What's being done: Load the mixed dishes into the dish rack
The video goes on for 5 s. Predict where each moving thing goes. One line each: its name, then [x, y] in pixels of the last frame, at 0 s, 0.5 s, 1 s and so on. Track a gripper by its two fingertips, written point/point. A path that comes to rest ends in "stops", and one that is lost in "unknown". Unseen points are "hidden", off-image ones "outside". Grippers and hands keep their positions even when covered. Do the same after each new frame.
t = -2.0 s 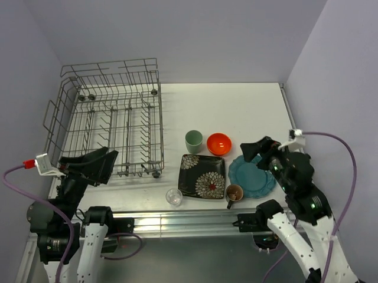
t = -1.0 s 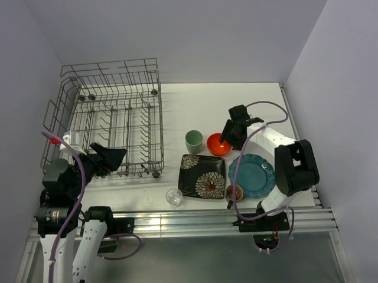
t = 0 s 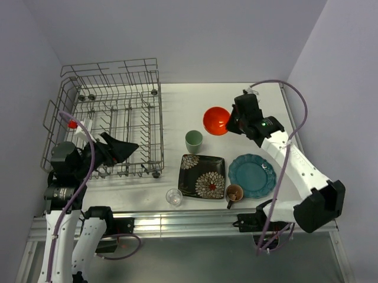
orange bowl: [217, 121] [174, 140] [161, 152] [153, 154] [159, 156] [159, 155] [156, 155] [155, 154] [153, 154] [151, 148] [130, 125]
robot's left gripper: [126, 147]/[137, 145] [143, 150]/[154, 149] [145, 150]/[156, 148] [149, 151]/[151, 151] [161, 151]/[162, 151] [160, 148]/[161, 149] [160, 148]/[161, 149] [159, 146]/[160, 147] [152, 148]/[160, 151] [131, 148]/[144, 146] [97, 153]/[112, 147]
robot's right gripper: [227, 126]/[228, 126] [186, 138]/[187, 138] [173, 148]/[174, 147] [157, 155]/[177, 148] [170, 168]/[186, 156] [161, 170]/[177, 158] [156, 167]/[171, 156] [154, 163]/[167, 155] [153, 161]/[167, 153] [149, 156]/[164, 147] [127, 135]/[142, 123]

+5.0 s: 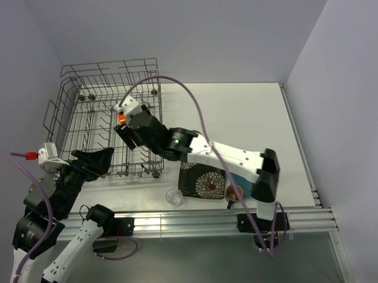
orange bowl: [129, 123] [136, 96] [137, 83] [145, 83] [147, 80] [145, 83] [140, 90] stops
robot's left gripper: [96, 154]/[111, 147] [97, 160]/[112, 155] [101, 161]/[116, 157] [104, 159]/[118, 157] [105, 158]/[119, 156] [105, 158]/[120, 156] [106, 158]/[120, 156] [106, 158]/[120, 157] [115, 153]/[130, 150] [131, 150]/[145, 147] [146, 145]/[160, 137]
robot's right gripper: [126, 134]/[141, 121] [132, 108]/[142, 96] [138, 93]/[145, 80] [144, 96]/[150, 84] [145, 94]/[152, 81] [144, 95]/[151, 83] [143, 99]/[151, 83] [142, 99]/[151, 83] [139, 86]/[158, 74] [198, 140]/[218, 138] [212, 155]/[232, 155]

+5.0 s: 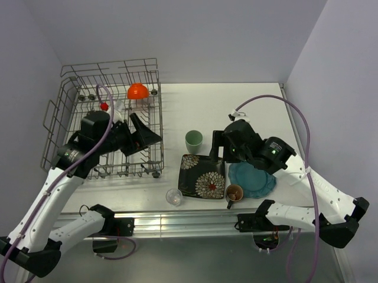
pale green cup: [194, 141] [194, 141] [194, 141] [194, 141] [194, 141] [190, 138] [185, 133] [181, 130] [175, 130] [170, 129] [115, 121]
robot's left gripper: [147, 146]/[160, 138] [147, 150]/[161, 141] [145, 150]/[159, 141] [140, 153]/[154, 143] [140, 153]/[154, 142] [148, 153]/[159, 143] [160, 147]/[166, 139] [164, 143]/[168, 135] [167, 139]/[168, 132] [164, 135]/[167, 129] [107, 129]/[118, 117]
robot's right gripper: [211, 155]/[232, 154] [208, 155]/[227, 154] [200, 141]/[218, 141] [195, 138]/[209, 137] [202, 142]/[203, 142] [203, 132]/[203, 132] [193, 139]/[193, 139] [187, 135]/[187, 135] [179, 135]/[179, 135] [173, 133]/[177, 144] [192, 136]/[205, 142]

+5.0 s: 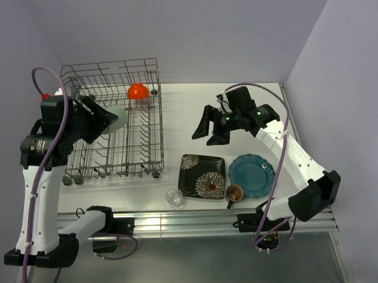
pale green cup: [111, 120] [97, 136] [91, 142] [95, 146] [98, 150] stops
clear drinking glass: [174, 197] [174, 197] [174, 197] [174, 197] [174, 197] [175, 197] [176, 198] [177, 198] [172, 191] [162, 179] [152, 168]
robot's left gripper: [104, 129]/[116, 117] [87, 147]/[101, 136] [84, 148]/[98, 137] [88, 150]/[102, 139] [92, 157]/[109, 142] [91, 145]/[107, 127] [108, 157]/[120, 140] [109, 156]/[122, 139] [123, 147]/[131, 133] [134, 156]/[140, 151] [139, 156]/[144, 152]
robot's right gripper: [193, 137]/[207, 143] [205, 156]/[221, 158] [207, 158]/[223, 159] [207, 158]/[223, 158] [195, 176]/[209, 172] [187, 196]/[201, 189] [177, 197]/[188, 191] [182, 199]/[182, 199] [175, 183]/[176, 182] [169, 174]/[170, 174] [155, 169]/[155, 169]

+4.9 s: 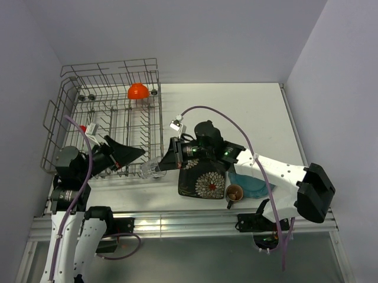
clear drinking glass: [152, 169] [149, 166] [147, 163] [128, 144] [106, 119] [100, 116] [100, 122] [101, 125] [102, 128] [102, 130] hidden
dark brown mug: [234, 194] [234, 194] [234, 194] [234, 194] [234, 194] [234, 194] [234, 194] [234, 194] [234, 194] [234, 194] [226, 187]
robot's left gripper: [138, 155]/[144, 150] [143, 164]/[146, 165] [143, 165]/[145, 167] [133, 149]/[138, 147] [96, 113]/[108, 108] [94, 120]/[106, 117] [93, 125]/[105, 122] [93, 130]/[113, 125] [87, 104]/[109, 97] [110, 116]/[130, 113] [116, 122]/[134, 120]
robot's right gripper: [156, 169]/[156, 169] [147, 165]/[148, 165] [143, 165]/[143, 165] [155, 148]/[164, 149] [188, 156]/[201, 155] [202, 163]/[215, 161] [209, 165]/[223, 163] [223, 172]/[239, 175] [235, 190]/[248, 196] [235, 194]/[246, 200] [240, 197]/[240, 197]

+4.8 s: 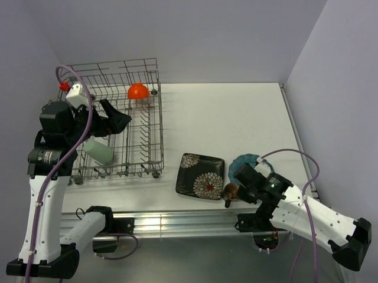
dark brown mug: [232, 193] [214, 174] [192, 161] [182, 154] [185, 153] [187, 154] [136, 130] [89, 117] [80, 120] [81, 119] [85, 121]
robot's left gripper: [110, 120]/[130, 117] [144, 131]/[156, 132] [173, 149]/[175, 152] [189, 157]/[184, 161] [189, 157]/[185, 161] [188, 157]/[186, 159] [144, 129]/[148, 128] [83, 125]/[97, 119] [70, 123]/[84, 117] [74, 125]/[87, 120] [79, 125]/[92, 121]
robot's right gripper: [239, 197]/[239, 197] [234, 176]/[234, 176] [196, 156]/[196, 156] [185, 150]/[185, 150] [193, 151]/[193, 150] [192, 151]/[192, 151] [194, 144]/[205, 144] [203, 150]/[217, 149] [207, 157]/[222, 154] stops

